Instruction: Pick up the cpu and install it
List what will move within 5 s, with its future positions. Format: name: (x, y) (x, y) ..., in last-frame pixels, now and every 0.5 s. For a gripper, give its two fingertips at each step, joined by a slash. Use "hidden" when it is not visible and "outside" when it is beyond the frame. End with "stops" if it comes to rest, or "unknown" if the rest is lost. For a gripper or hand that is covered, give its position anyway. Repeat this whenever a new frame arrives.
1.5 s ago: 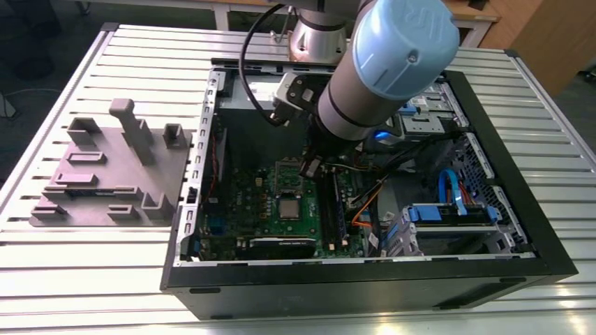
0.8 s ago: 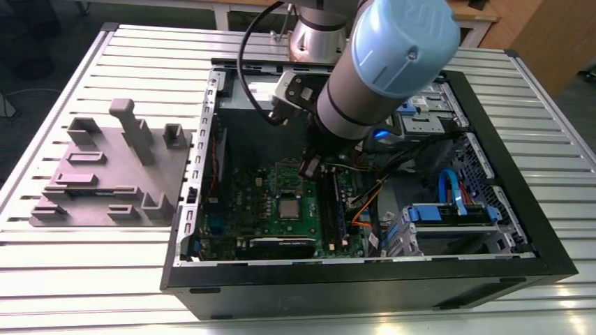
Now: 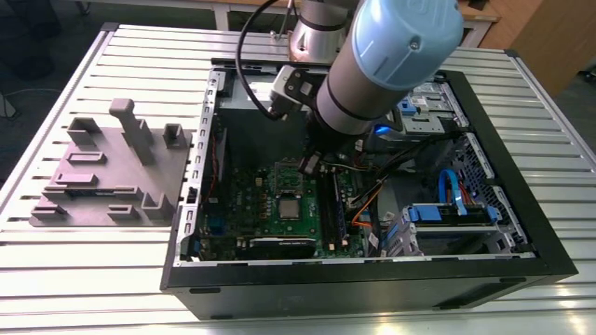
gripper: (310, 159)/(310, 159) (309, 158)/(309, 158) (308, 158)/(308, 158) (308, 158)/(308, 158) (308, 157)/(308, 158) (308, 159)/(308, 159) (309, 163)/(308, 163) (309, 166)/(308, 166) (309, 168)/(309, 168) stops

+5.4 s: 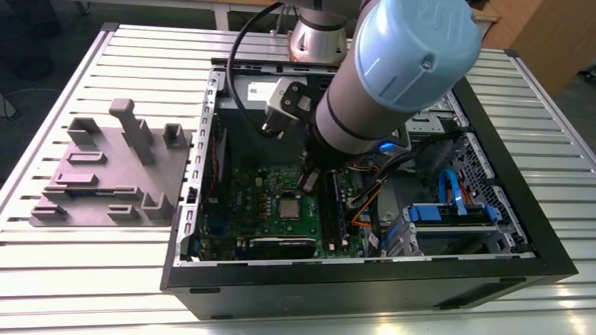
metal CPU socket cover: (290, 184) (290, 186) (290, 191) (290, 201) (290, 210) stops
gripper: (309, 173)/(309, 173) (309, 174)/(309, 175) (309, 176)/(309, 176) (309, 178)/(309, 178) (309, 183)/(309, 183) (304, 186)/(304, 186) (294, 188)/(294, 188) (290, 192)/(290, 192) stops

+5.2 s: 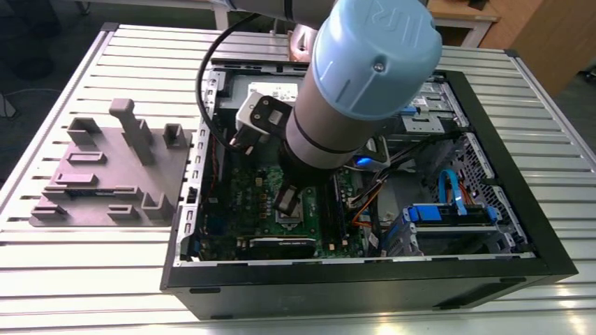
gripper: (290, 191)/(290, 192) (293, 190)/(293, 190) (306, 189)/(306, 190) (315, 187)/(315, 187) (318, 181)/(318, 181) (319, 175)/(319, 175) (319, 170)/(319, 170) (318, 168)/(318, 168) (316, 168)/(315, 168) (316, 170)/(316, 171) (315, 174)/(315, 174)

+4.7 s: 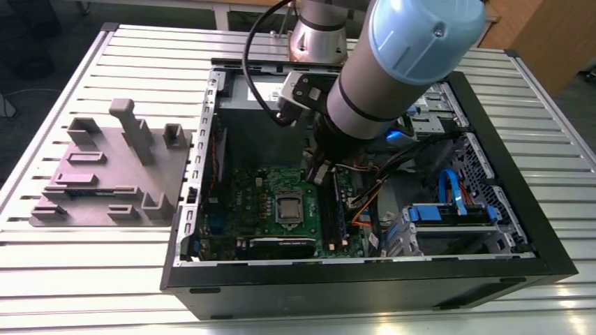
gripper: (316, 171)/(316, 172) (315, 175)/(314, 175) (315, 176)/(314, 177) (315, 176)/(314, 177) (315, 177)/(314, 177) (315, 180)/(314, 180) (313, 182)/(313, 182) (312, 184)/(312, 184) (312, 188)/(312, 188) stops

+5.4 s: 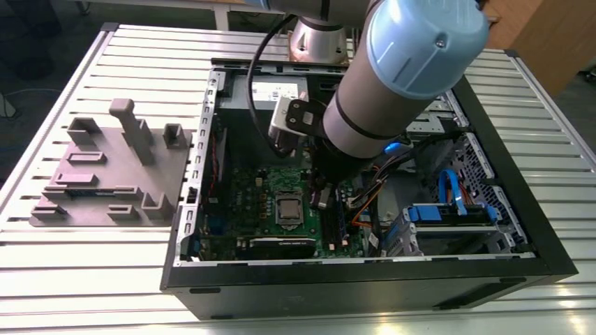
gripper: (312, 193)/(312, 193) (312, 195)/(312, 196) (311, 198)/(311, 198) (311, 200)/(311, 201) (310, 204)/(310, 204) (310, 205)/(310, 206) (311, 207)/(311, 207) (310, 209)/(310, 209) (310, 211)/(310, 211) (309, 213)/(309, 214) (309, 216)/(309, 216)

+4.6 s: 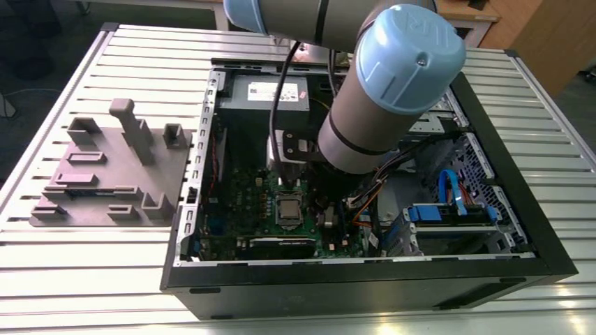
gripper: (309, 214)/(309, 214) (309, 216)/(309, 217) (308, 218)/(308, 218) (307, 220)/(307, 220) (306, 222)/(306, 222) (306, 223)/(306, 224) stops

